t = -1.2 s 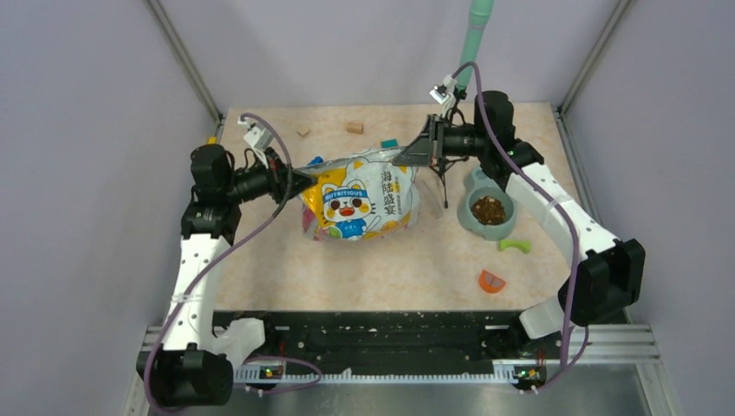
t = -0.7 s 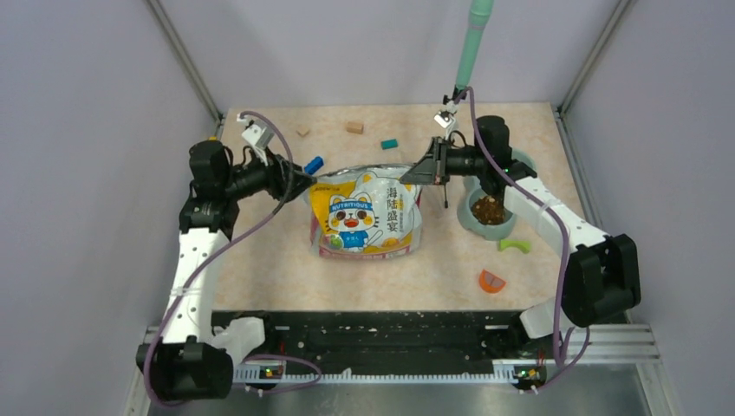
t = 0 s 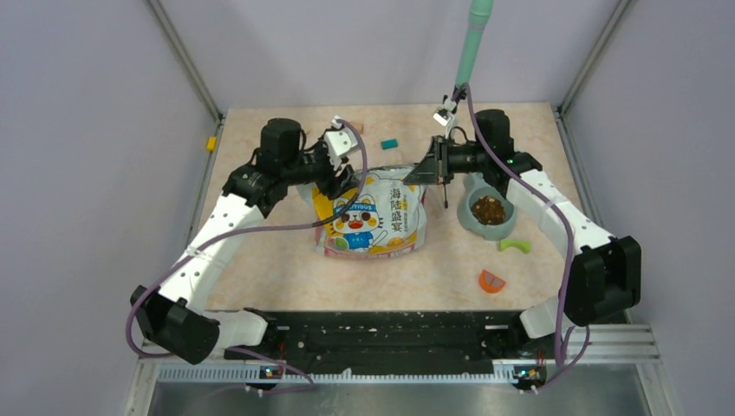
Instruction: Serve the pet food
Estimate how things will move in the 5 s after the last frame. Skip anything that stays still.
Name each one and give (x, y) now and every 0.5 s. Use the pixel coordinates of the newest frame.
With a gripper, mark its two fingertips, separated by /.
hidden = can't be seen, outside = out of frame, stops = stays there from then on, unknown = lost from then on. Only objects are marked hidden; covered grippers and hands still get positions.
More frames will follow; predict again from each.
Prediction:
yellow and white pet food bag: (369, 211) (365, 218) (362, 226) (360, 230) (358, 235) (352, 230) (340, 216) (328, 201) (320, 192) stops
robot's left gripper: (351, 162)/(361, 183) (357, 194)/(357, 194) (346, 202)/(346, 202) (346, 204)/(346, 204) (343, 211)/(343, 211) (332, 204)/(332, 204) (326, 194)/(326, 194) (303, 168)/(303, 168) (287, 141)/(312, 160) (316, 142)/(339, 165) (333, 165)/(333, 165)
robot's right gripper: (405, 180)/(405, 180) (401, 179)/(407, 175) (388, 212)/(395, 180) (375, 205)/(375, 203) (377, 212)/(377, 211) (385, 205)/(387, 198) (384, 190)/(384, 189) (357, 157)/(358, 156) (351, 153)/(352, 152) stops

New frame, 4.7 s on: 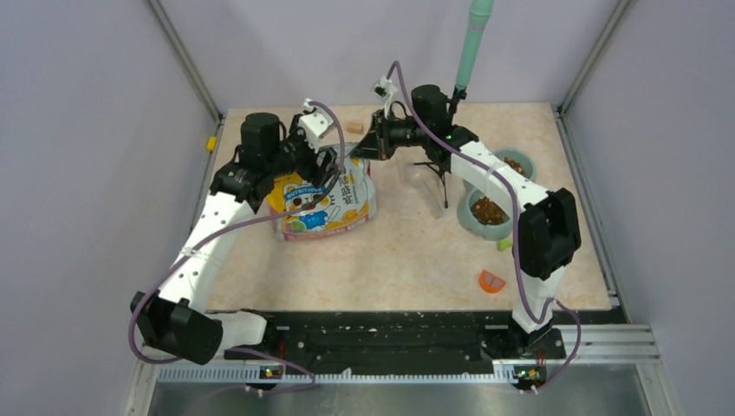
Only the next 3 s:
robot's left gripper: (321, 146)/(340, 167) (331, 166)/(331, 166) (329, 165)/(329, 165) (325, 158)/(335, 165) (307, 127)/(324, 136) (242, 119)/(275, 110) (220, 153)/(252, 133)
robot's right gripper: (351, 154)/(351, 154) (350, 155)/(350, 154) (351, 158)/(356, 151) (364, 139)/(383, 116) (390, 141)/(418, 120) (448, 148)/(490, 141) (470, 152)/(514, 154)

